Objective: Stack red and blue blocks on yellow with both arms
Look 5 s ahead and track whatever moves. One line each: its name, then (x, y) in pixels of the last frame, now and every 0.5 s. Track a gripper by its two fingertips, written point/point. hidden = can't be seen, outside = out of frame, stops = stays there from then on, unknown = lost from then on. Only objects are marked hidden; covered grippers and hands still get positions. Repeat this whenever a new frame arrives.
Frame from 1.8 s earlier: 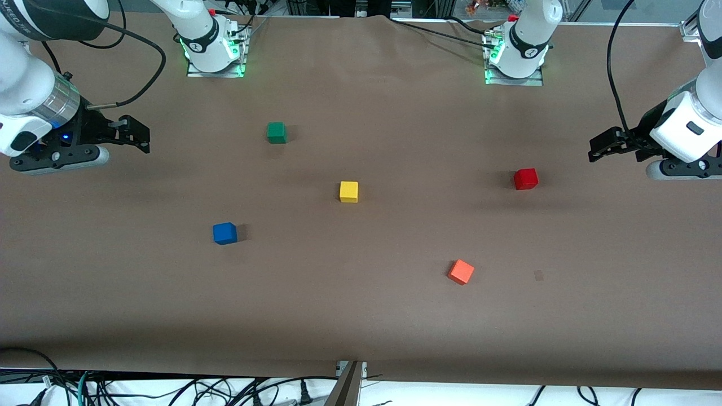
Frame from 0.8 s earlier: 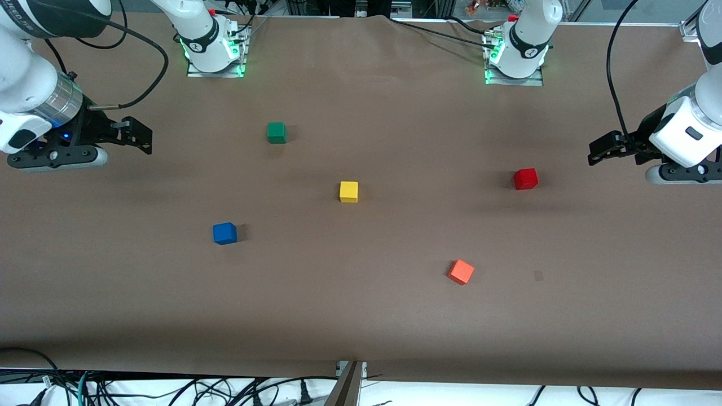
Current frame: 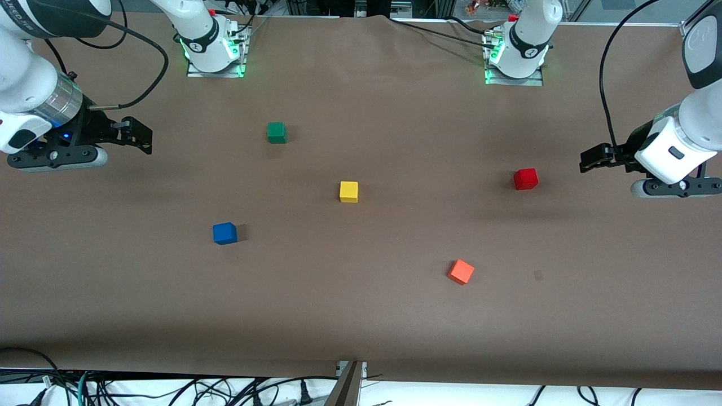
red block: (526, 179) (526, 179) (526, 179) (526, 179) (526, 179) (526, 179) (526, 179) (526, 179) (523, 182) (470, 188) hidden
robot's left gripper: (582, 168)/(624, 167) (571, 180)/(611, 179) (533, 184)/(567, 185) (518, 177)/(548, 177) (519, 178)/(548, 176) (515, 179)/(543, 178) (509, 181)/(537, 179) (514, 181)/(534, 179) (515, 182)/(531, 181) (466, 188)/(484, 189) (389, 180)/(408, 180)

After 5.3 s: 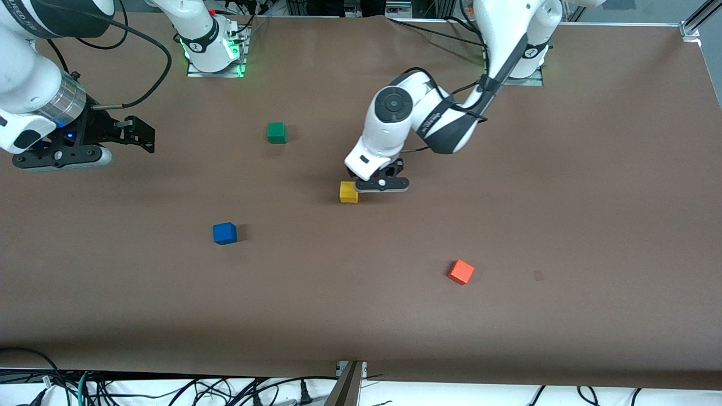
blue block: (224, 233) (224, 233) (224, 233) (224, 233) (224, 233) (224, 233) (225, 233) (235, 226) (258, 212) (310, 180) (345, 158)
robot's left gripper: (360, 179)/(378, 178) (340, 174)/(358, 174) (339, 183)/(357, 183) (337, 182)/(355, 182) (336, 184)/(362, 184) (339, 191)/(371, 189) (411, 218)/(448, 210) (530, 200)/(572, 194) (606, 182)/(651, 178) stops
robot's right gripper: (107, 153)/(151, 149) (121, 160)/(164, 155) (145, 188)/(183, 184) (165, 207)/(199, 203) (190, 220)/(220, 216) (208, 224)/(237, 220) (212, 234)/(237, 231) (217, 237)/(234, 234) (249, 213)/(268, 213) (311, 176)/(330, 177) (335, 160)/(354, 161)

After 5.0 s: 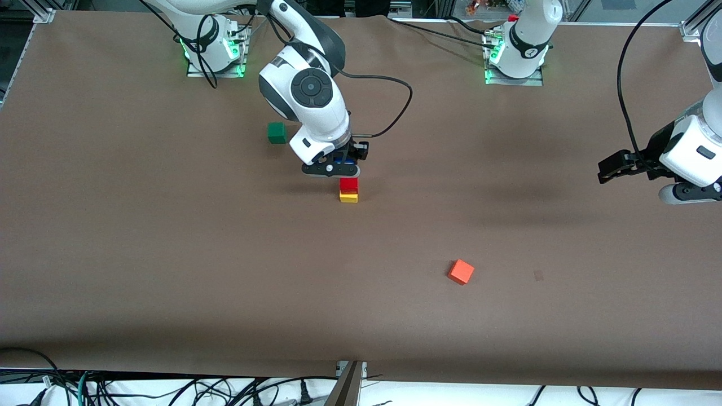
blue block: (345, 158) (348, 159) (350, 161) (350, 165) (349, 167) (349, 169) (349, 172) stops
robot's right gripper: (335, 160)/(355, 161) (334, 164)/(354, 164) (339, 168)/(358, 167) (339, 171)/(358, 171) (338, 173)/(357, 173) (339, 175)/(358, 174) (340, 178)/(358, 178) (336, 178)/(361, 177) (328, 180)/(360, 182) (292, 184)/(326, 192) (214, 162)/(254, 165)

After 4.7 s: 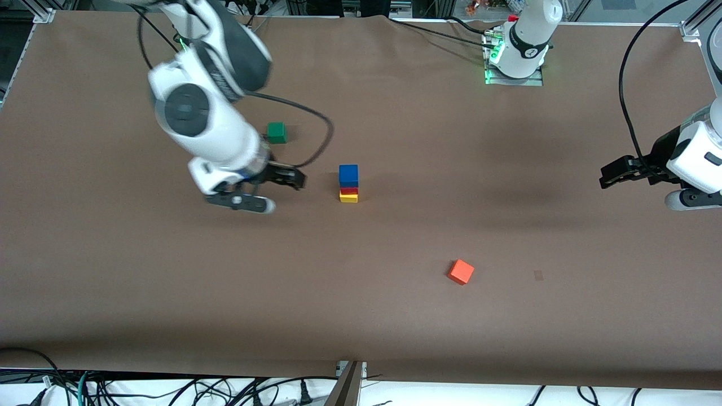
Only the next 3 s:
robot's right gripper: (261, 180)/(297, 186) (180, 134)/(222, 135) (123, 120)/(165, 121) (115, 119)/(156, 118) (110, 122)/(152, 120) (108, 130)/(150, 128) (105, 132)/(148, 128)

